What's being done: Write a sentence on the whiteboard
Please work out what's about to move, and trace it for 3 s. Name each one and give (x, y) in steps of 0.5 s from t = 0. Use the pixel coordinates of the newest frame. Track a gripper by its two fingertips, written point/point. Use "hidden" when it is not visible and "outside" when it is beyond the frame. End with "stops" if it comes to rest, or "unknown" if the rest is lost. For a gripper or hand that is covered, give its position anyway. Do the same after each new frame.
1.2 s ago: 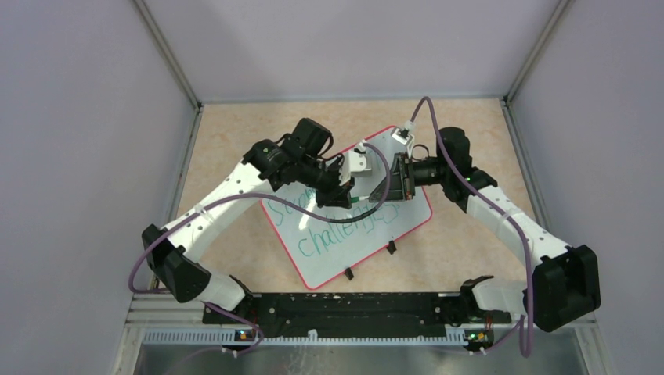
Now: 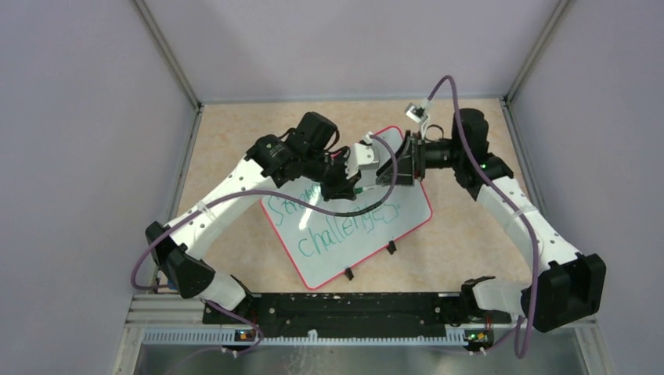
green-capped marker: (376, 186) (297, 164) (225, 161) (231, 212) (236, 230) (243, 231) (250, 233)
robot's left gripper: (355, 193)/(355, 196) (287, 140)/(289, 142) (216, 182)/(219, 182) (228, 232)/(230, 233) (229, 243)/(231, 244) (223, 239)/(238, 242) (205, 178)/(227, 185)
robot's right gripper: (376, 179)/(377, 173) (400, 149)/(405, 140) (403, 160)/(411, 151) (406, 167)/(415, 159) (406, 168)/(415, 159) (408, 170)/(418, 162) (429, 145)/(442, 137)

